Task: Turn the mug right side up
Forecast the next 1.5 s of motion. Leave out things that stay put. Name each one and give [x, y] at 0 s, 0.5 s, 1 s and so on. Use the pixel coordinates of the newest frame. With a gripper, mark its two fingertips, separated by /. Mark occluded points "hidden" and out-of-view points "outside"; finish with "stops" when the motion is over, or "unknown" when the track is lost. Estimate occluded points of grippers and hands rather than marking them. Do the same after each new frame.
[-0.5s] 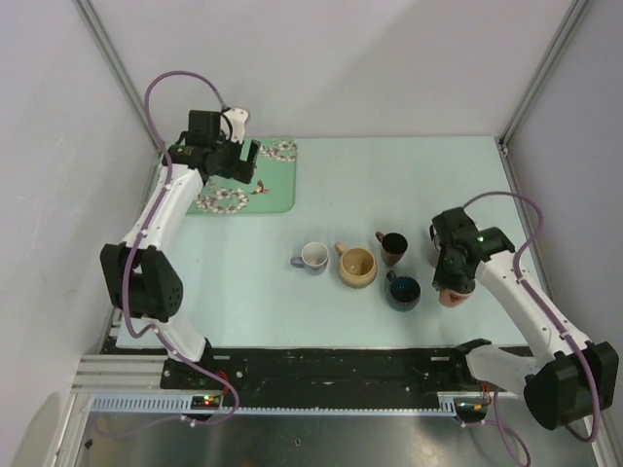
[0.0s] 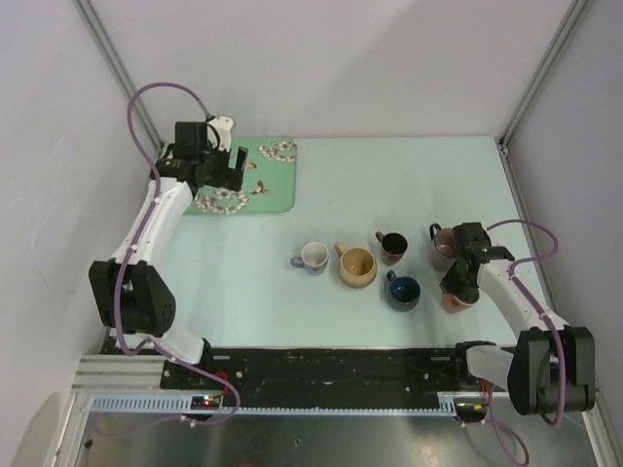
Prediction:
robot's left gripper: [209, 173]/[241, 181] [208, 173]/[240, 181] [211, 176]/[243, 182] [166, 218]/[205, 220]
robot's right gripper: [447, 292]/[453, 296] [438, 276]/[462, 293] [440, 241]/[472, 256] [460, 222]/[495, 235]

